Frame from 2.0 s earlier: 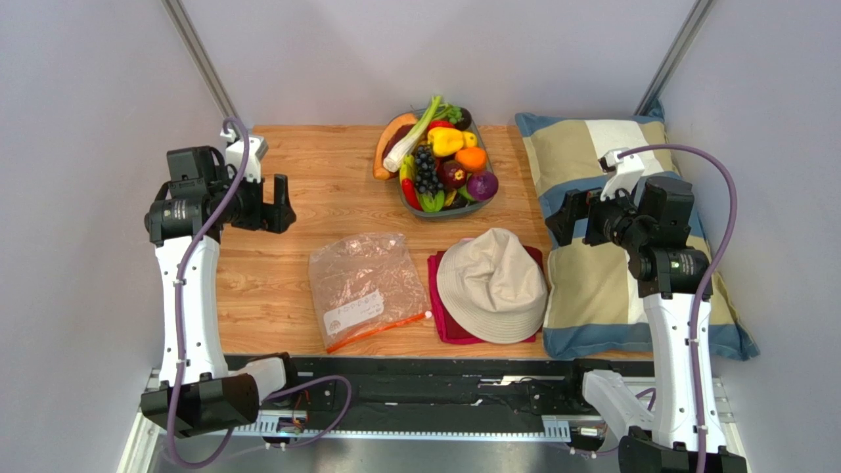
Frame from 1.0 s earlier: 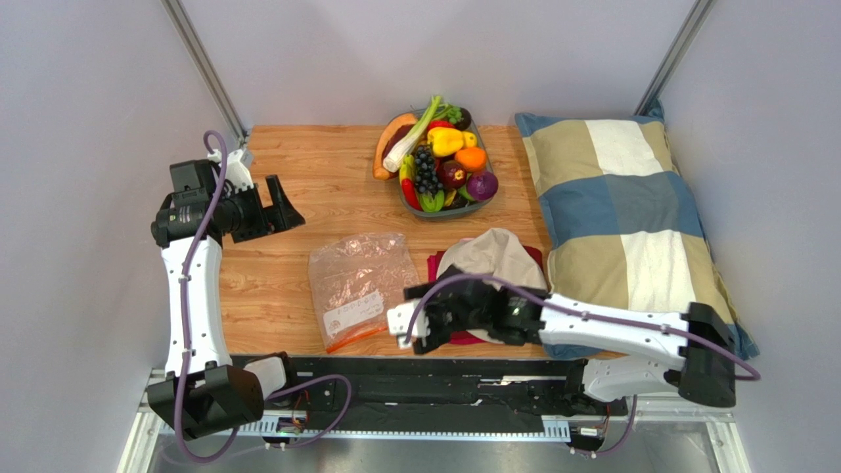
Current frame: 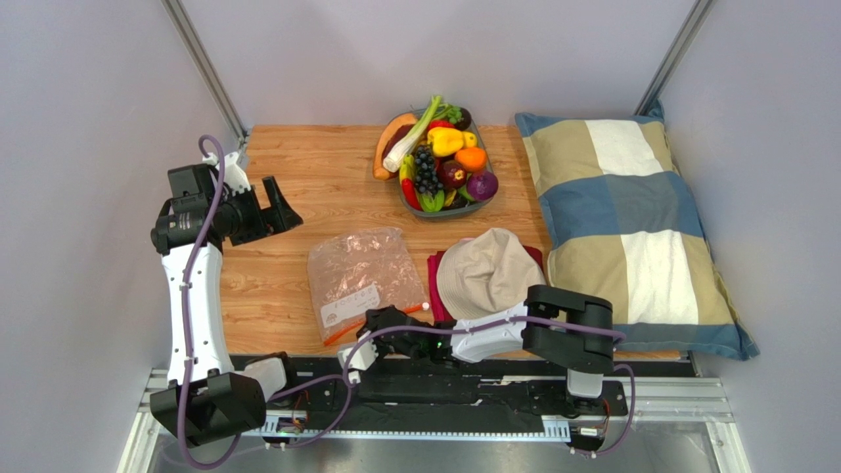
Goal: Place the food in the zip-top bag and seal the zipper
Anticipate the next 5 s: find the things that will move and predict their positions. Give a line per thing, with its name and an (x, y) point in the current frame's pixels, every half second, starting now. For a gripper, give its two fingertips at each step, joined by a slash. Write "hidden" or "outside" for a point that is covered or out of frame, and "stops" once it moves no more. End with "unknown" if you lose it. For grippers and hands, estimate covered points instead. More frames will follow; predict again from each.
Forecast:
clear zip-top bag with orange zipper: (365, 284) (337, 246) (339, 184) (339, 212) (336, 210) (330, 226) (320, 229) (314, 231) (309, 228) stops
robot's left gripper: (267, 230)/(300, 219) (264, 218)/(296, 205) (243, 169)/(272, 157) (303, 195)/(319, 189) (316, 190)/(325, 183) (324, 192)/(324, 192) (296, 211)/(296, 211) (300, 204)/(300, 204) (300, 197)/(300, 197) stops
robot's right gripper: (369, 316)/(368, 313) (353, 252)/(353, 252) (345, 171)/(345, 171) (333, 185)/(333, 185) (331, 182)/(331, 182) (337, 197)/(337, 197) (356, 201)/(358, 202) (354, 190)/(375, 178) (367, 186)/(383, 159) (369, 189)/(382, 161) (414, 156)/(436, 139)

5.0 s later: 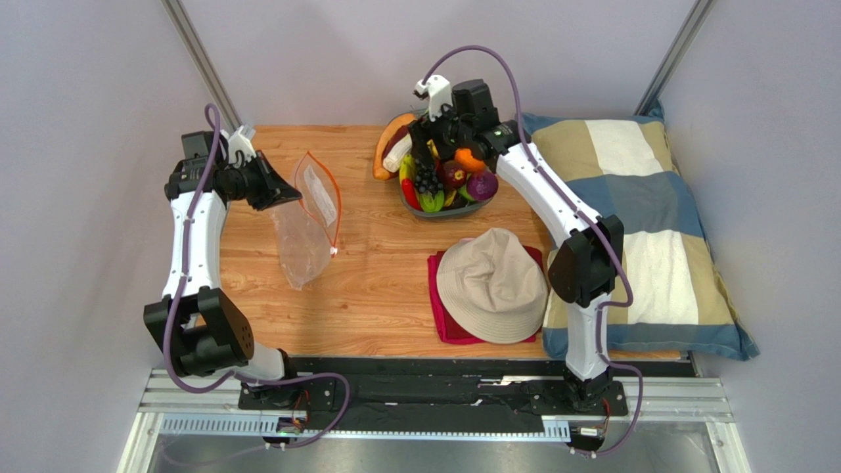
clear zip-top bag with orange zipper: (307, 222) (309, 219) (313, 220) (316, 223) (320, 222) (329, 224) (335, 213) (340, 217) (342, 215) (334, 214) (323, 212)
bunch of dark grapes: (426, 169) (426, 169) (426, 169) (430, 167) (420, 147) (364, 171) (340, 201) (348, 207) (343, 255) stops
robot's left gripper: (300, 194)/(300, 194) (302, 193)/(302, 193) (308, 194)/(308, 194) (312, 196)/(312, 196) (316, 196)/(316, 196) (324, 192)/(324, 192) (331, 189)/(331, 189) (332, 187)/(332, 187) (323, 192)/(323, 192) (314, 190)/(314, 190) (299, 188)/(299, 188)
robot's right gripper: (412, 155)/(434, 137) (413, 175)/(433, 166) (419, 171)/(433, 166) (431, 166)/(431, 166) (426, 135)/(426, 135) (368, 150)/(368, 150) (338, 197)/(339, 197) (348, 200)/(349, 200) (329, 210)/(346, 188) (360, 178)/(377, 149) (366, 190)/(376, 161)

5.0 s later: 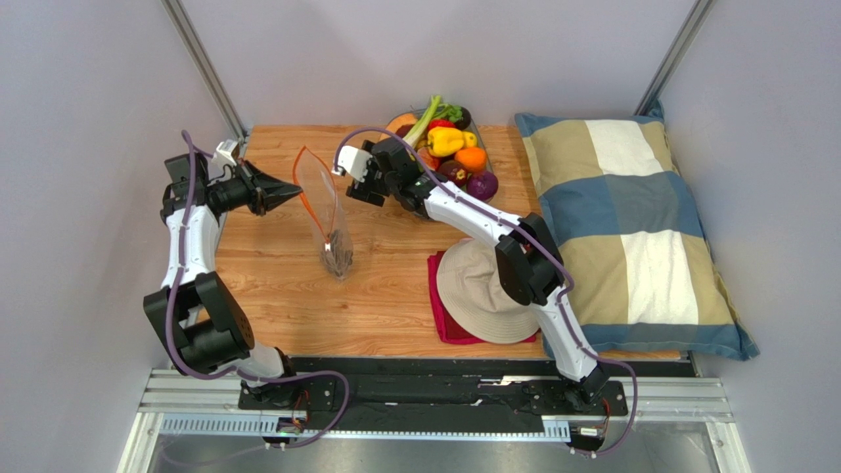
clear zip-top bag with orange zipper: (323, 212) (319, 212) (314, 206) (313, 205) (313, 205) stops
bunch of dark grapes: (338, 255) (334, 252) (326, 247) (325, 246) (324, 245) (323, 244) stops
orange and dark red food slice: (396, 143) (396, 143) (396, 143) (397, 142) (401, 135) hidden hidden (389, 105) (377, 69) (352, 121) (346, 152)
robot's right gripper: (367, 190)/(377, 161) (370, 191)/(376, 166) (376, 170)/(376, 170) (376, 161)/(376, 161) (380, 140)/(381, 140) (391, 115)/(391, 115) (388, 110)/(389, 110) (383, 96)/(384, 96) (377, 64)/(377, 64) (370, 87)/(370, 87) (356, 133)/(356, 133)

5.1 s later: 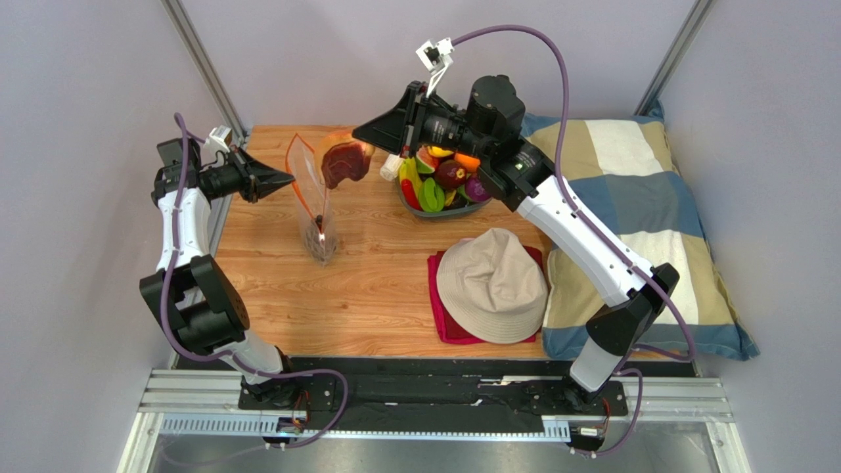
clear zip-top bag with orange zipper: (311, 198) (314, 198) (315, 198) (316, 198) (317, 198) (318, 200) (318, 203) (317, 204) (320, 206) (327, 209) (338, 219)
bunch of dark grapes: (321, 239) (322, 239) (322, 239) (322, 239) (323, 238) (323, 240) (320, 244) (317, 249) (321, 250) (331, 256) (341, 265)
orange and dark red food slice: (346, 159) (331, 159) (320, 158) (316, 169) (315, 181) (318, 201) (318, 222) (317, 230) (322, 231) (332, 239) (339, 244)
robot's left gripper: (294, 177)/(294, 177) (296, 177)/(296, 177) (297, 176)/(297, 176) (298, 176)/(298, 176) (298, 176)/(298, 176) (300, 178)/(300, 178) (300, 178)/(300, 178) (301, 180)/(301, 180) (301, 189)/(301, 189) (303, 203)/(303, 203) (309, 197)/(309, 197)
robot's right gripper: (354, 132)/(354, 132) (341, 132)/(341, 132) (328, 137)/(328, 137) (321, 154)/(321, 154) (314, 168)/(314, 168) (318, 194)/(318, 194) (312, 224)/(327, 204) (325, 182)/(348, 169) (338, 213)/(338, 213) (346, 195)/(346, 195) (363, 195)/(380, 190)

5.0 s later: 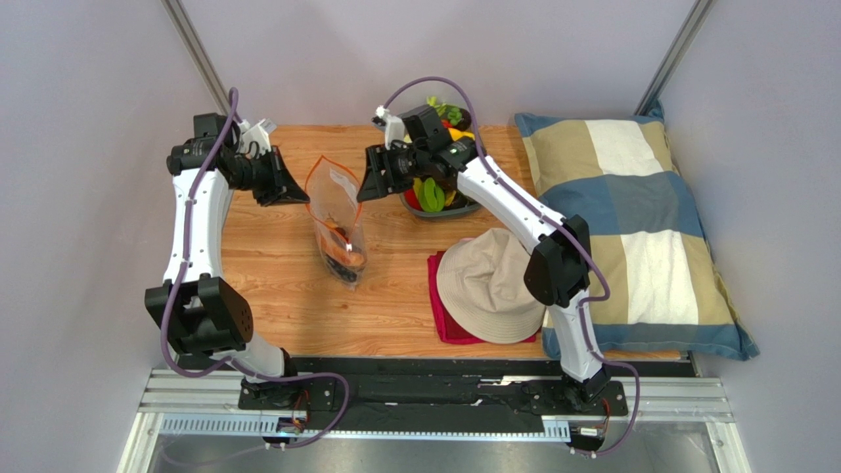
yellow bell pepper: (445, 141) (445, 141) (445, 141) (445, 141) (445, 140) (444, 135) (416, 128) (360, 161) (340, 192) (345, 206) (343, 212)
robot's left gripper: (309, 198)/(309, 198) (310, 191)/(310, 191) (311, 190)/(311, 190) (312, 189)/(312, 189) (312, 189)/(312, 189) (313, 187)/(313, 187) (316, 185)/(316, 185) stops
robot's right gripper: (360, 198)/(376, 194) (410, 160)/(438, 147) (436, 155)/(455, 126) (431, 162)/(445, 132) (428, 156)/(441, 130) (430, 149)/(443, 125) (404, 104)/(425, 89) (336, 167)/(355, 165) (328, 175)/(351, 175) (321, 171)/(350, 167) (411, 140)/(441, 134)

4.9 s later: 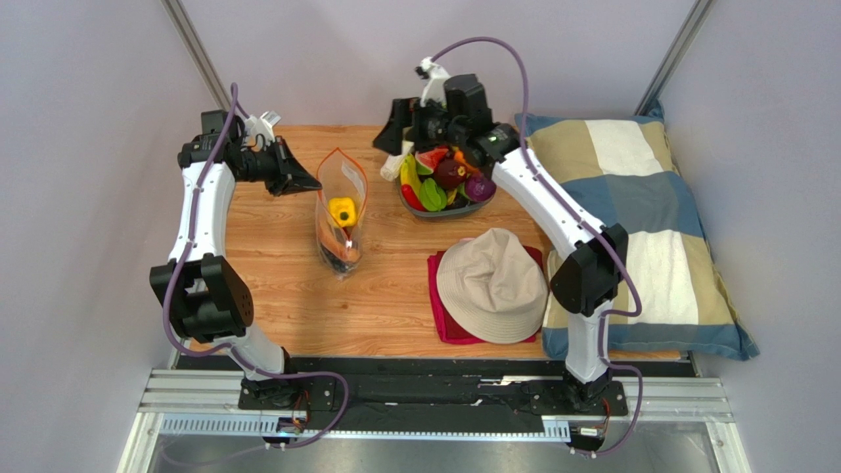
purple onion: (481, 187) (481, 187) (481, 187) (481, 187) (481, 174) (416, 146) (340, 186) (348, 229) stops
robot's right gripper: (376, 143)/(405, 137) (454, 167)/(484, 154) (469, 190)/(497, 174) (469, 199)/(496, 184) (476, 190)/(498, 179) (399, 171)/(417, 150) (341, 204)/(355, 180) (343, 211)/(362, 181) (435, 163)/(462, 146) (443, 181)/(467, 163) (442, 186)/(464, 169)

